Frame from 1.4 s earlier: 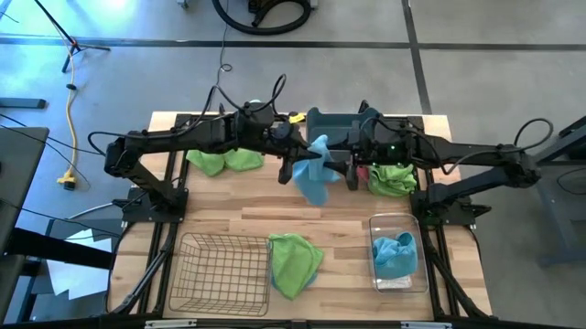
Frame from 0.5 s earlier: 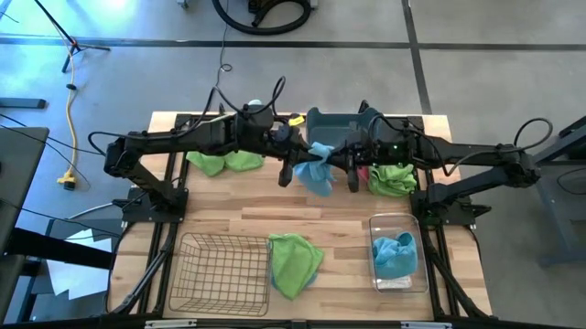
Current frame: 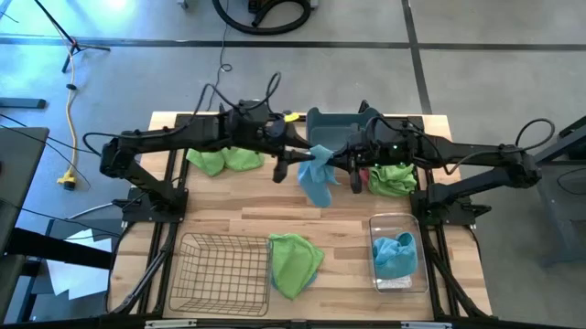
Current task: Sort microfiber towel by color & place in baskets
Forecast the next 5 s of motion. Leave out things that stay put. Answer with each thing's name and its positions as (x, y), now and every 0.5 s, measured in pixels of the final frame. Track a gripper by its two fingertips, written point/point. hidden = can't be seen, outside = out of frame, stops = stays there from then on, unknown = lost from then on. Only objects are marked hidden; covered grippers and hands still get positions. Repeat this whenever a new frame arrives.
blue microfiber towel: (317, 176) (347, 190) (376, 205) (394, 225) (399, 243) (396, 250) (397, 253) (395, 252) (394, 254) stops
robot's left gripper: (313, 149)/(313, 157) (284, 143)/(285, 153) (281, 153)/(283, 161) (282, 151)/(284, 159) stops
robot's right gripper: (324, 161)/(324, 161) (363, 165)/(363, 165) (393, 180)/(393, 180) (403, 213)/(403, 213) (403, 228)/(403, 228) (404, 235)/(404, 235) (407, 248)/(407, 248) (396, 249)/(396, 249) (403, 251)/(403, 251) (402, 253)/(402, 253) (396, 259)/(396, 259)

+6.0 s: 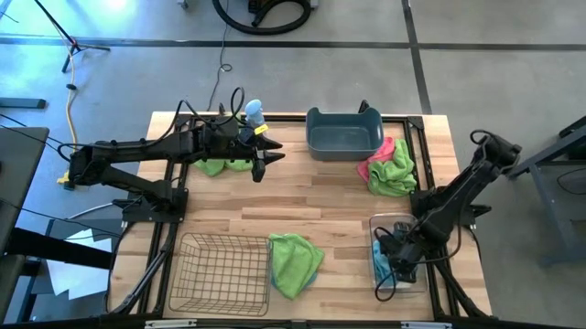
robot's left gripper: (282, 147)/(284, 155) (282, 147)/(284, 155) (282, 148)/(284, 156) (269, 143)/(271, 151) (261, 153)/(262, 160) (262, 169)/(263, 178) (250, 163)/(252, 169) (212, 147)/(219, 150) (213, 142)/(220, 146) (216, 144)/(225, 150) (217, 143)/(227, 149)
robot's right gripper: (394, 264)/(394, 257) (406, 263)/(404, 247) (400, 246)/(402, 230) (377, 215)/(385, 202) (331, 214)/(332, 204) (313, 228)/(312, 216) (308, 198)/(309, 185) (307, 193)/(309, 179) (306, 185)/(309, 172) (308, 186)/(312, 175) (311, 189)/(315, 177)

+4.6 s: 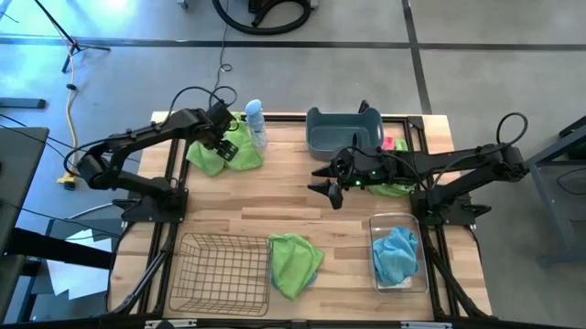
green microfiber towel: (226, 146) (226, 146) (226, 148) (223, 140) (219, 124) (220, 125) (231, 151) (240, 184) (232, 243) (224, 279) (229, 261)
robot's left gripper: (216, 143)/(225, 150) (217, 143)/(227, 150) (216, 148)/(221, 152) (216, 140)/(216, 140) (203, 120)/(203, 120) (188, 94)/(188, 94) (211, 120)/(211, 120) (225, 164)/(225, 164) (219, 226)/(219, 226) (213, 272)/(213, 272) (217, 243)/(217, 243)
robot's right gripper: (308, 187)/(312, 175) (311, 189)/(315, 177) (311, 189)/(315, 177) (311, 193)/(315, 181) (311, 189)/(315, 177) (311, 185)/(316, 172) (311, 183)/(317, 172) (318, 184)/(323, 171) (328, 189)/(332, 175) (328, 184)/(334, 171) (328, 181)/(334, 168)

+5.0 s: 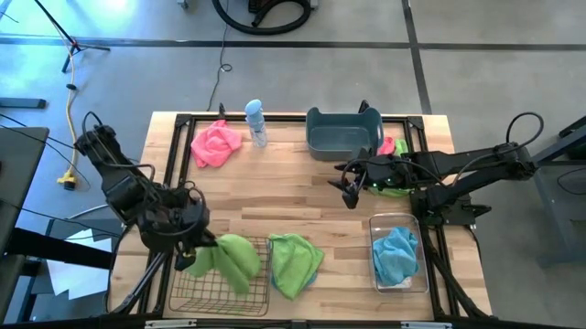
green microfiber towel: (229, 261) (233, 260) (231, 277) stops
robot's left gripper: (217, 243)/(217, 243) (212, 252)/(212, 252) (227, 273)/(227, 273) (229, 280)/(229, 280) (228, 282)/(228, 282) (227, 281)/(226, 284) (228, 276)/(225, 288) (221, 257)/(216, 272) (227, 168)/(230, 183) (234, 152)/(236, 167) (238, 159)/(240, 170)
robot's right gripper: (328, 181)/(334, 168) (328, 181)/(334, 169) (328, 181)/(335, 169) (328, 181)/(334, 168) (328, 181)/(334, 169) (328, 181)/(334, 169) (327, 182)/(334, 169) (325, 185)/(331, 172) (321, 183)/(327, 170) (316, 179)/(321, 166) (314, 197)/(317, 186)

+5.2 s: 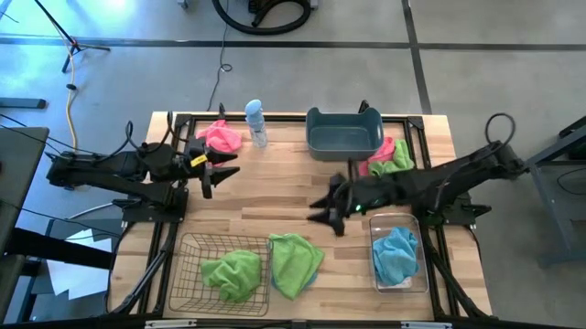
green microfiber towel: (295, 263) (295, 263) (293, 263) (292, 261) (291, 254) (294, 242) (305, 217) (286, 212) (286, 206) (285, 201) (283, 199)
robot's left gripper: (237, 157)/(239, 168) (237, 157)/(240, 168) (237, 157)/(240, 168) (237, 158)/(240, 170) (237, 158)/(240, 170) (237, 159)/(240, 170) (237, 159)/(240, 171) (243, 161)/(243, 174) (269, 175)/(268, 191) (283, 181)/(280, 201) (290, 189)/(286, 207)
robot's right gripper: (307, 219)/(310, 208) (295, 261)/(293, 245) (292, 268)/(287, 252) (293, 268)/(287, 254) (291, 262)/(290, 260) (306, 240)/(306, 240) (324, 216)/(324, 216) (298, 202)/(298, 202) (294, 195)/(294, 195) (292, 197)/(292, 197) (290, 198)/(290, 198)

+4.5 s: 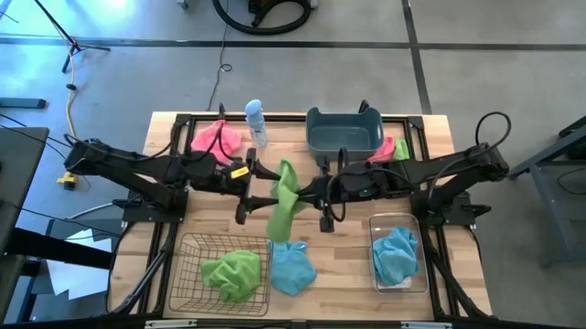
green microfiber towel: (285, 201) (283, 199) (282, 197) (270, 210) (243, 246) (231, 274) (230, 278) (231, 277) stops
robot's left gripper: (283, 181)/(280, 201) (290, 189)/(286, 207) (287, 197)/(287, 197) (264, 185)/(264, 185) (237, 221)/(237, 221) (219, 270)/(219, 270) (220, 269)/(220, 269) (222, 265)/(224, 267) (220, 261)/(229, 272) (219, 243)/(226, 254) (256, 191)/(262, 204)
robot's right gripper: (292, 197)/(292, 197) (290, 198)/(290, 198) (291, 197)/(291, 197) (309, 183)/(313, 168) (339, 180)/(346, 166) (343, 172)/(351, 159) (344, 172)/(353, 159) (346, 172)/(354, 159) (346, 173)/(354, 160) (345, 173)/(354, 160) (356, 184)/(368, 176)

